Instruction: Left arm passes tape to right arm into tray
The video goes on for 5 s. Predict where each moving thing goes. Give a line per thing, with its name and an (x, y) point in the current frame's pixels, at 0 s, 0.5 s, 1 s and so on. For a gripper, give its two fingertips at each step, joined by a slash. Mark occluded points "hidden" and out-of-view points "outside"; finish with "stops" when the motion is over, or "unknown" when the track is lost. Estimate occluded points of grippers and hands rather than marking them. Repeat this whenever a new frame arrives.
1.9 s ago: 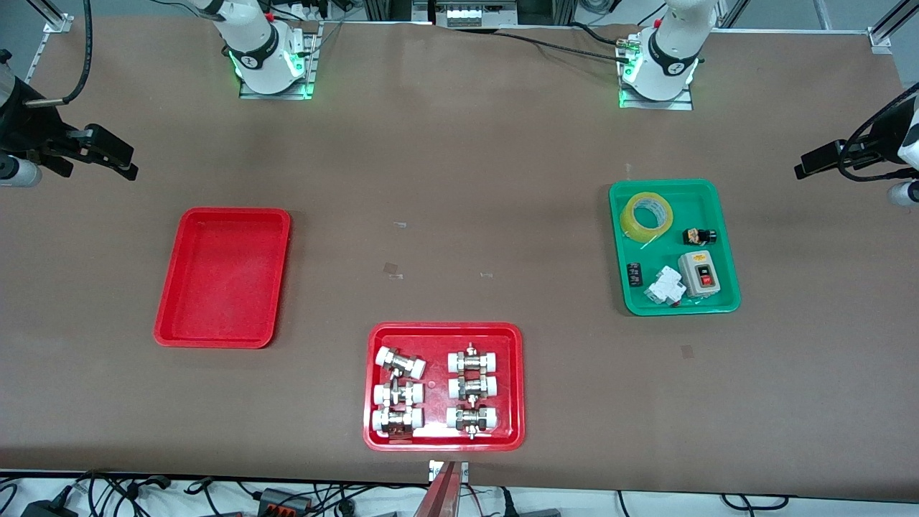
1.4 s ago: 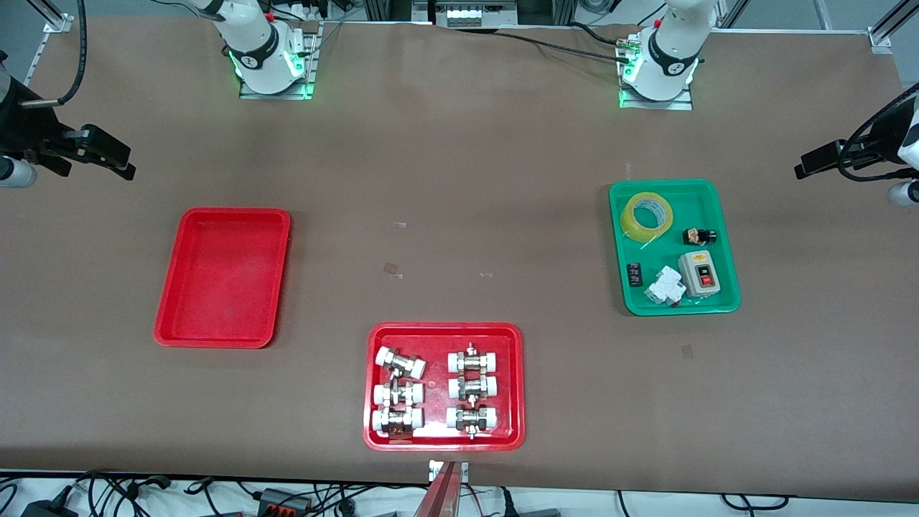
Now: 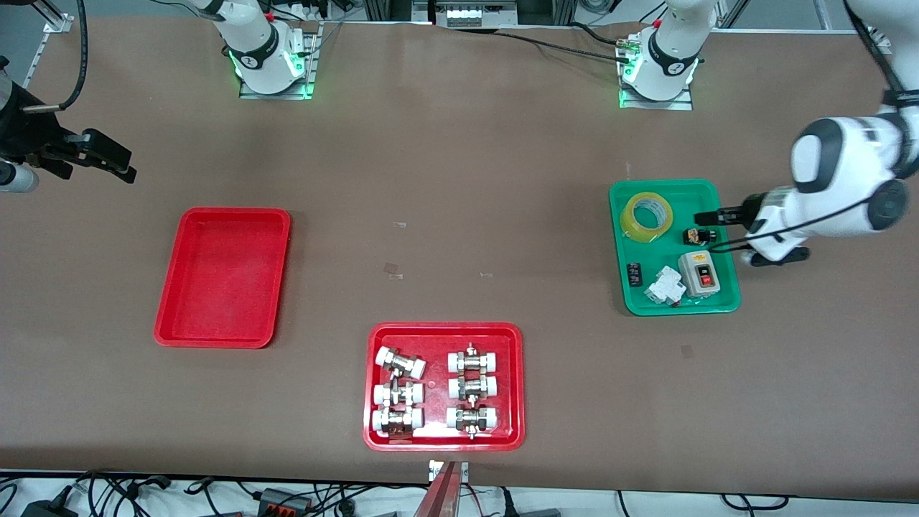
yellow tape roll: (646, 217) (646, 217) (646, 217) (646, 217) (649, 215) (661, 207) (698, 186) (644, 187) (533, 211) (434, 233) (395, 249)
robot's left gripper: (695, 219)/(731, 214) (669, 210)/(703, 207) (660, 208)/(693, 205) (657, 209)/(686, 206) (663, 211)/(673, 210) (671, 206)/(679, 205) (722, 179)/(732, 179) (672, 186)/(682, 188) (533, 214)/(542, 212) (435, 216)/(440, 209) (396, 228)/(397, 218)
robot's right gripper: (71, 174)/(130, 177) (72, 174)/(130, 178) (72, 174)/(130, 178) (72, 174)/(130, 178) (72, 174)/(130, 178) (72, 174)/(130, 178) (72, 174)/(130, 178) (72, 174)/(130, 178) (68, 177)/(126, 182) (139, 189)/(181, 180) (248, 221)/(273, 206)

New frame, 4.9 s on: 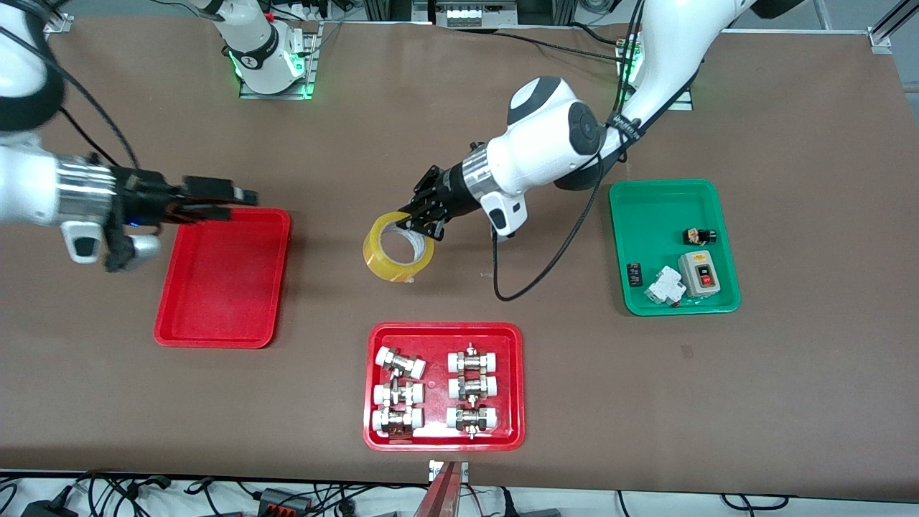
yellow tape roll: (398, 247) (384, 258) (383, 260) (377, 266) (362, 278) (347, 289) (284, 282) (236, 268) (230, 266) (226, 272) (224, 276)
robot's left gripper: (399, 225)/(401, 216) (382, 238)/(381, 227) (381, 240)/(380, 229) (381, 241)/(380, 230) (381, 242)/(379, 231) (423, 293)/(413, 256) (491, 319)/(481, 269) (577, 254)/(607, 221) (681, 208)/(731, 193) (664, 189)/(715, 176) (688, 185)/(743, 175)
robot's right gripper: (230, 214)/(255, 199) (331, 254)/(358, 240) (338, 268)/(364, 257) (349, 270)/(374, 261) (355, 273)/(371, 266) (346, 278)/(362, 273) (253, 277)/(262, 271) (208, 265)/(213, 258) (211, 264)/(217, 254) (196, 289)/(215, 266) (125, 285)/(164, 260)

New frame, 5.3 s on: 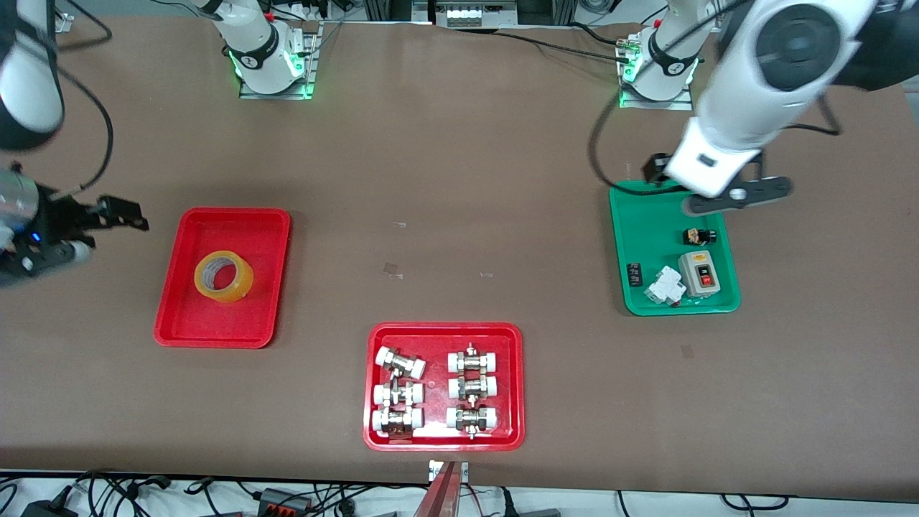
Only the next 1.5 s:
robot's left gripper: (659, 182)/(715, 170) (658, 197)/(714, 185) (737, 201)/(790, 191) (720, 184)/(774, 176)
robot's right gripper: (95, 243)/(144, 227) (66, 172)/(123, 169) (51, 152)/(111, 150) (50, 153)/(110, 151)

